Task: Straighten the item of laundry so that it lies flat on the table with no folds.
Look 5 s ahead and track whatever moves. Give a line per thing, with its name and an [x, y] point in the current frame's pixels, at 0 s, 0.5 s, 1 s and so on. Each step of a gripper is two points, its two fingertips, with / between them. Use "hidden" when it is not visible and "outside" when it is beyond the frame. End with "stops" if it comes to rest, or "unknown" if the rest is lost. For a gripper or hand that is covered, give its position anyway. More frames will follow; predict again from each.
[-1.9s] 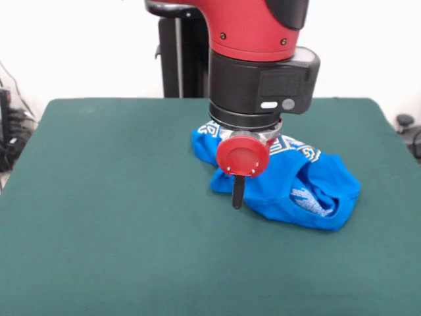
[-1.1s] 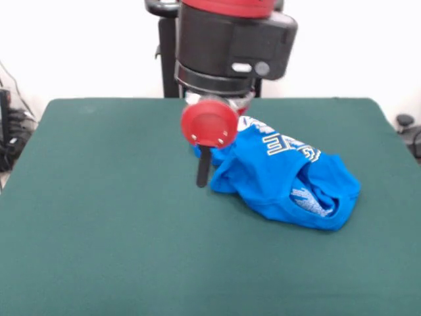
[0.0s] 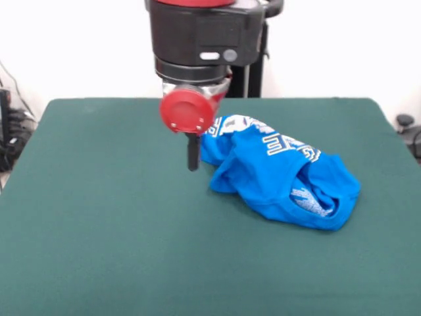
gripper: [196, 167]/[196, 167] [224, 169]/[224, 169] [215, 184]/[216, 165] [207, 192]/[209, 173] [214, 187]/[216, 167] [232, 190]/[229, 172] [246, 188]/[239, 172] [250, 179]/[241, 163] [246, 173]/[236, 158] [233, 181]/[222, 166] [211, 184]/[201, 170]

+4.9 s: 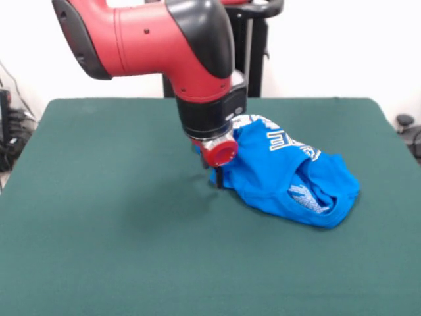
gripper: [217, 185]/[207, 171] [206, 177]/[197, 162] [203, 169]/[196, 154] [206, 169]/[199, 154] [213, 171]/[205, 157] [219, 173]/[211, 159] [225, 175]/[216, 161] [227, 175]/[217, 162] [222, 174]/[212, 161] [212, 171]/[202, 157] [207, 168]/[197, 155]

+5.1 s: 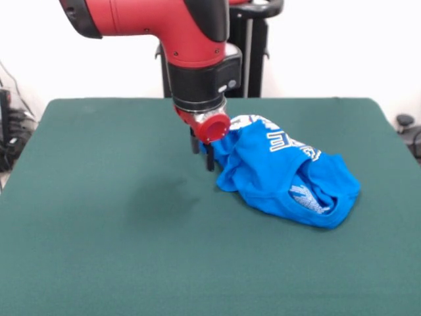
blue printed T-shirt: [280, 171] [280, 171] [280, 171] [280, 171] [280, 171] [280, 171] [280, 171] [277, 172] [270, 176] [258, 178] [246, 181]
gripper: [208, 168]/[198, 155] [213, 175]/[203, 163] [222, 181]/[212, 168] [226, 181]/[219, 172] [220, 175]/[220, 175] [223, 175]/[223, 175] [229, 177]/[229, 177] [214, 176]/[214, 176] [192, 176]/[192, 176] [169, 178]/[169, 178] [155, 178]/[155, 178]

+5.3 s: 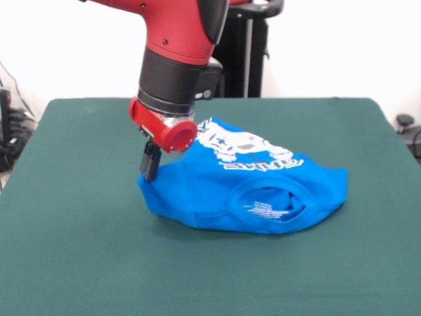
blue printed T-shirt: [239, 182] [207, 191] [154, 198] [119, 204] stops
gripper: [148, 178]/[148, 178] [105, 177]/[105, 177] [35, 164]/[35, 164] outside outside [50, 161]/[49, 146] [112, 168]/[107, 153] [176, 177]/[166, 162] [202, 187]/[191, 172] [196, 207]/[187, 192] [193, 214]/[188, 198]

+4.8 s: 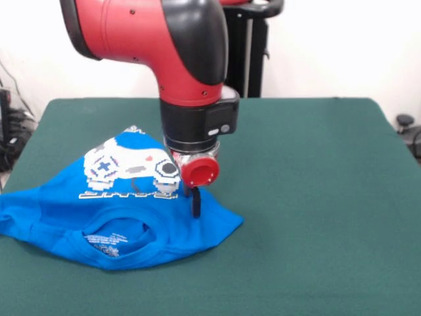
gripper: [193, 214]/[188, 199] [193, 214]/[189, 199] [200, 210]/[196, 195] [208, 203]/[203, 188] [204, 207]/[199, 191] [206, 209]/[201, 194] [212, 218]/[209, 203] [227, 223]/[223, 206] [232, 222]/[225, 206] [241, 212]/[239, 209] [222, 212]/[222, 212]

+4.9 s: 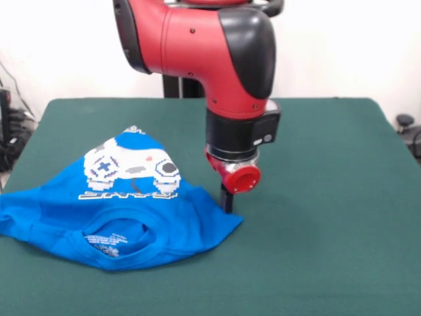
gripper: [225, 211]/[225, 211] [219, 211]/[219, 211] [190, 205]/[190, 205] [161, 200]/[161, 200] [173, 206]/[173, 206] [205, 208]/[205, 208] [225, 211]/[225, 211] [230, 220]/[230, 220] [230, 221]/[230, 221] stops

